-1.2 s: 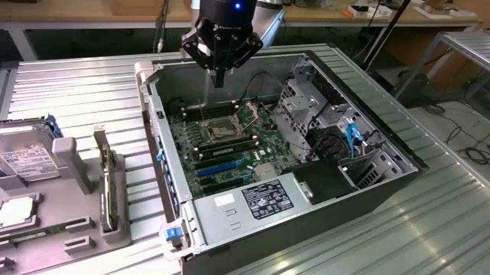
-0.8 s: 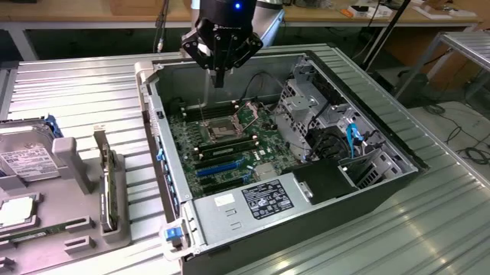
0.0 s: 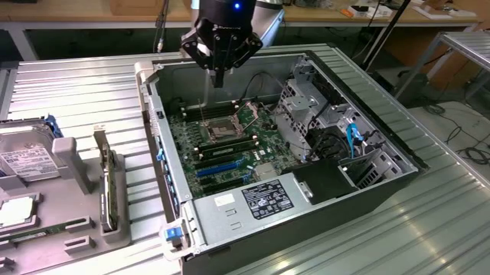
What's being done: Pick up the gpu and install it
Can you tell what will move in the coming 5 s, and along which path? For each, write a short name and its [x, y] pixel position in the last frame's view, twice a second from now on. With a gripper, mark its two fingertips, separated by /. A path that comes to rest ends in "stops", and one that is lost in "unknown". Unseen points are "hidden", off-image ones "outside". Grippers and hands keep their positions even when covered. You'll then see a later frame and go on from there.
gripper: [218, 83]/[218, 83] [215, 84]/[214, 84] [210, 84]/[210, 84] [206, 85]/[206, 85] [203, 85]/[202, 85] [198, 86]/[197, 86] [193, 86]/[193, 86] [189, 87]/[188, 87] [185, 87]/[184, 87] [182, 87]/[181, 87] [181, 88]/[180, 88]

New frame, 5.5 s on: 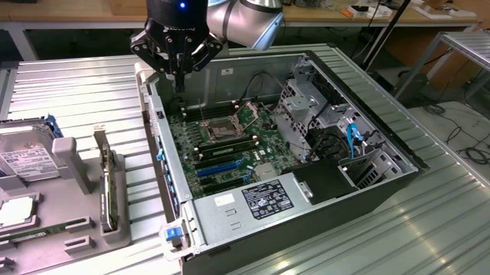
gripper: [180, 88]/[180, 88] [175, 88]/[175, 88] [168, 89]/[168, 89] [164, 89]/[164, 89] [158, 90]/[158, 90] [153, 91]/[153, 91] [148, 91]/[147, 91] [141, 92]/[140, 92] [136, 93]/[136, 93] [131, 94]/[131, 94] [126, 95]/[125, 95]

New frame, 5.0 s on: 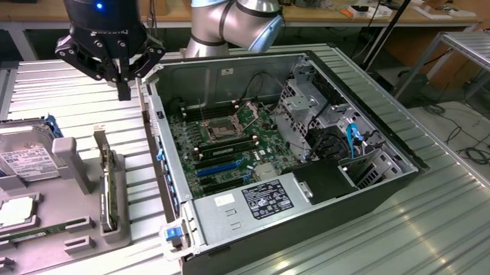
gripper: [126, 95]/[125, 95] [120, 97]/[119, 97] [114, 98]/[114, 98] [106, 101]/[106, 101] [97, 103]/[97, 103] [87, 105]/[87, 105] [78, 106]/[78, 106] [77, 106]/[77, 107] [77, 106]/[77, 107] [78, 107]/[77, 107] [88, 105]/[66, 107]

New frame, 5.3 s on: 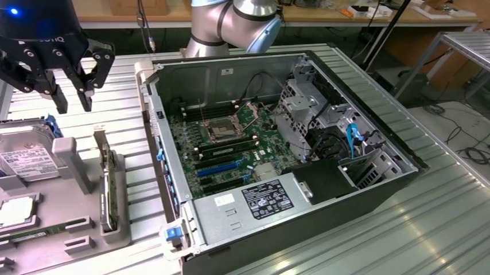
gripper: [88, 105]/[66, 107] [95, 104]/[58, 107] [95, 104]/[57, 107] [95, 104]/[57, 107] [95, 105]/[57, 108] [95, 106]/[57, 110] [95, 109]/[57, 113] [96, 112]/[57, 116] [96, 115]/[57, 120] [96, 118]/[57, 122] [96, 121]/[57, 125]

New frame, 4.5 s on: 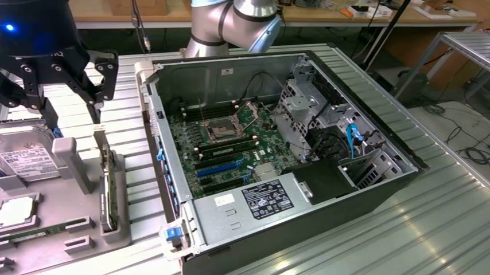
gripper: [96, 118]/[57, 122] [96, 121]/[57, 125] [97, 123]/[56, 128] [97, 126]/[56, 131] [97, 129]/[56, 134] [97, 129]/[56, 134] [97, 129]/[56, 134] [98, 131]/[57, 136] [99, 135]/[60, 140] [100, 137]/[61, 142] [102, 141]/[63, 146]

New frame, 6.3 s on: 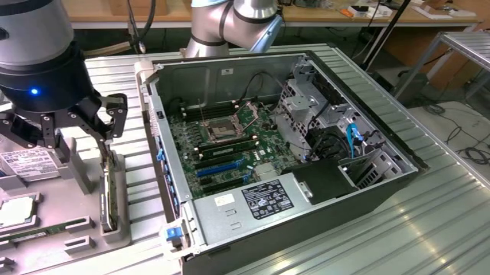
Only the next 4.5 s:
gripper: [106, 151]/[70, 157] [107, 155]/[72, 161] [109, 160]/[74, 165] [110, 163]/[76, 168] [112, 166]/[78, 172] [113, 170]/[81, 176] [114, 173]/[82, 179] [116, 178]/[85, 184] [118, 183]/[87, 189] [119, 186]/[89, 191]

